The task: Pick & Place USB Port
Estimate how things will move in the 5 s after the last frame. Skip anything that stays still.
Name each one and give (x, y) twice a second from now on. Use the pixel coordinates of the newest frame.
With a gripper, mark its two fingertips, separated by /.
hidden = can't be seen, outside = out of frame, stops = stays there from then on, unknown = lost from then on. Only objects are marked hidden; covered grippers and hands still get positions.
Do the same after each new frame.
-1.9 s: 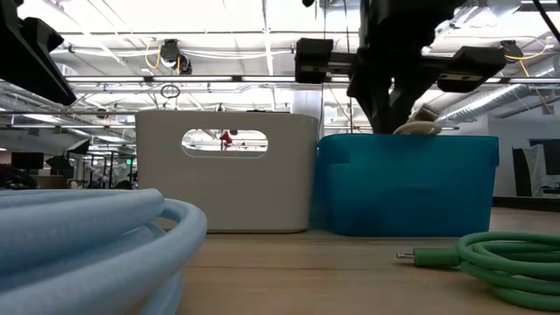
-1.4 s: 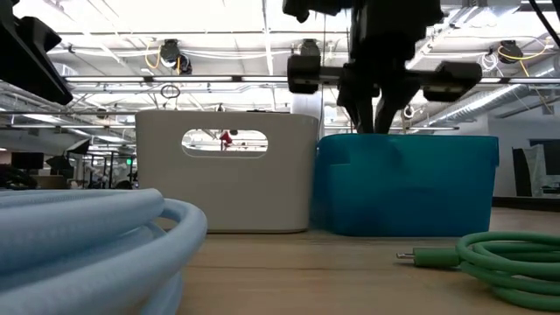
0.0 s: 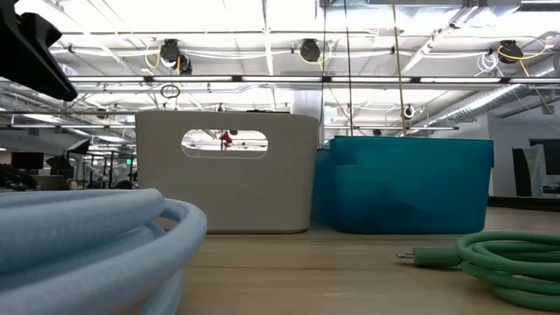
robot's left gripper: (73, 97)/(64, 95) (81, 91)/(73, 89) (83, 96)/(75, 95) (80, 98)/(72, 96) (132, 112)/(132, 116) (157, 157)/(151, 161) (129, 164)/(122, 168) (155, 170)/(139, 177) (146, 216)/(127, 224) (163, 142)/(162, 145) (208, 70)/(208, 72)
robot's right gripper: outside (378, 13)/(378, 13) (387, 120)/(387, 120) (433, 137)/(433, 137) (432, 136)/(432, 136) (442, 130)/(442, 130) (449, 121)/(449, 121) (455, 121)/(455, 121) (459, 124)/(459, 124) (411, 104)/(411, 104) (333, 40)/(333, 42)

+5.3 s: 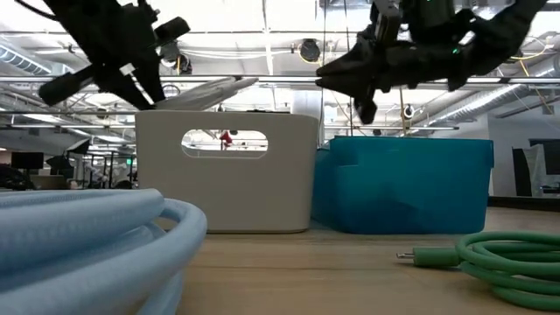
large white coiled cable: (200, 98) (235, 80) (236, 80) (238, 74) (249, 77) (252, 73) (236, 30) (254, 17) (282, 14) hidden hidden
robot's left gripper: (171, 117)/(167, 120) (200, 99)/(195, 102) (192, 100)/(187, 103) (190, 94)/(185, 97) (202, 96)/(198, 99) (205, 103)/(200, 107) (199, 30)/(195, 39) (162, 10)/(165, 6) (159, 16)/(163, 8) (196, 2)/outside outside
robot's right gripper: (316, 71)/(316, 80) (290, 23)/(285, 44) (301, 76)/(300, 99) (283, 28)/(279, 75) (276, 24)/(272, 72) (263, 46)/(261, 70) (253, 24)/(252, 28) outside outside outside outside

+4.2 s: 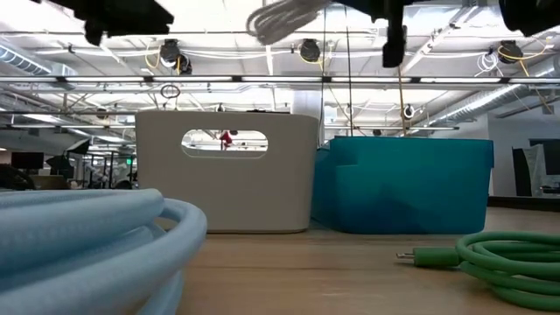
large white coiled cable: (293, 12) hidden hidden (211, 2) (208, 8) (207, 33) (233, 77) (234, 90) (236, 104) (238, 117) (233, 134)
robot's left gripper: (169, 27)/(173, 17) outside (208, 17)/outside (213, 12)/outside (227, 29)/(224, 23) (213, 48)/(210, 42) (236, 97)/(233, 91) (237, 105)/(233, 99) (236, 119)/(232, 114) (240, 135)/(235, 123) (249, 159)/(240, 140)
robot's right gripper: outside outside outside outside outside outside outside outside/(317, 9) outside outside outside/(308, 0)

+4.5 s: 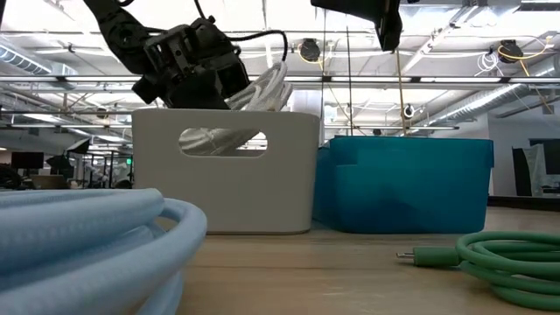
large white coiled cable: (238, 117) (233, 134) (228, 150) (223, 166) stops
robot's left gripper: (240, 135)/(235, 123) (249, 159)/(240, 140) (247, 161)/(241, 151) (266, 84)/(263, 92) (141, 1)/outside (101, 40)/(88, 25) (133, 38)/(135, 35) (132, 42)/(133, 36) (125, 39)/(123, 32) (128, 32)/(124, 21) (127, 26)/(119, 14)
robot's right gripper: outside outside/(308, 0) outside/(308, 0) outside/(310, 10) (314, 19)/(316, 35) (391, 51)/(389, 61) outside outside outside outside (425, 80)/(425, 81)

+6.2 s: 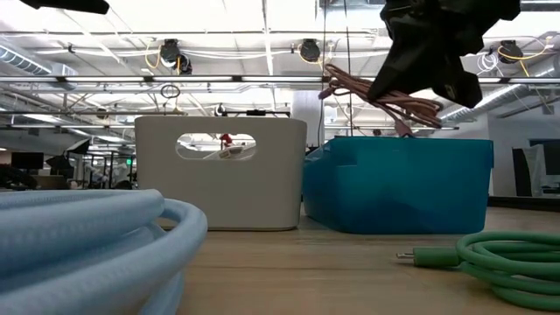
pink bundled cable: (383, 99) (376, 125) hidden hidden hidden hidden hidden hidden hidden hidden hidden
green coiled cable: (507, 268) (507, 268) (507, 268) (507, 268) (507, 268) (507, 268) (510, 267) (512, 255) hidden hidden hidden
robot's right gripper: (369, 99)/(370, 100) (370, 93)/(376, 102) (366, 30)/(365, 39) outside outside outside/(541, 119) outside outside outside outside (405, 112)/(404, 111)

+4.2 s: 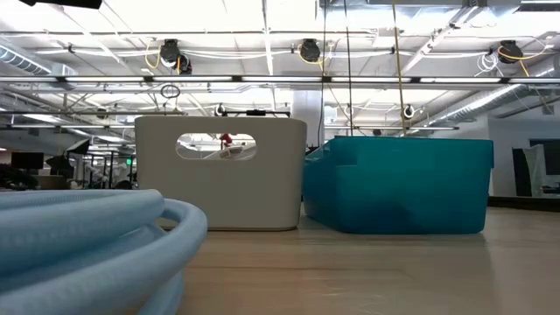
green coiled cable: hidden hidden (408, 124) (401, 122) (391, 120) hidden hidden hidden hidden hidden hidden
robot's left gripper: outside (99, 3)/outside (108, 27)/(99, 5) (111, 41)/(102, 19) (115, 23)/outside (115, 23)/outside outside (106, 79)/(93, 74) (66, 161)/(31, 155) (82, 191)/(48, 195) (67, 221)/(38, 229)
robot's right gripper: outside (364, 28)/(363, 28) (404, 119)/(403, 119) (389, 120)/(387, 119) (376, 121)/(370, 120) (368, 119)/(362, 117) outside outside outside outside/(430, 29) outside/(426, 21)

